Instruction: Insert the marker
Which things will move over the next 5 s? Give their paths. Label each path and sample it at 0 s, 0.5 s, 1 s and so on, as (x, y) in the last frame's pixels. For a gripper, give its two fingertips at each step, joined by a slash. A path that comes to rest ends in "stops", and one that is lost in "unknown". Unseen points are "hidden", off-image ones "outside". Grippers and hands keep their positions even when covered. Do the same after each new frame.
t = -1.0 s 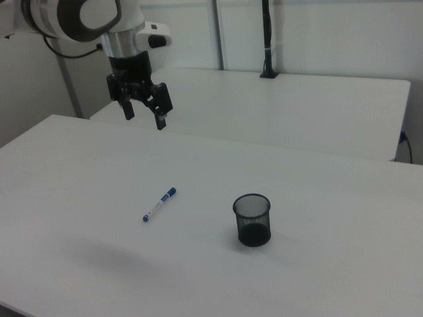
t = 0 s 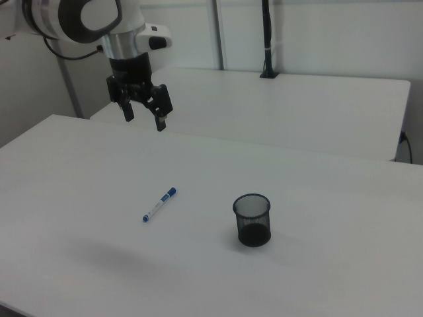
blue and white marker: (159, 205) (159, 205) (159, 205) (159, 204) (160, 200) (160, 196) (187, 188) (221, 179) (248, 175) (251, 191) (253, 207)
gripper: (161, 129)/(132, 121) (165, 143)/(135, 138) (172, 167)/(148, 159) (180, 182)/(158, 176) (181, 195)/(163, 191) (174, 190)/(170, 189) (188, 155)/(184, 153) (239, 151)/(234, 150) (261, 155)/(256, 154) (262, 165)/(257, 164) (270, 177)/(260, 175)

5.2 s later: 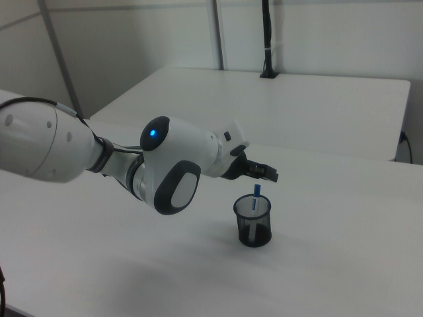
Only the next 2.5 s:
gripper: (274, 178)/(256, 174) (275, 177)/(247, 171) (262, 171)/(231, 163) (203, 148)/(175, 133) (167, 129)/(141, 118) (170, 129)/(142, 121)

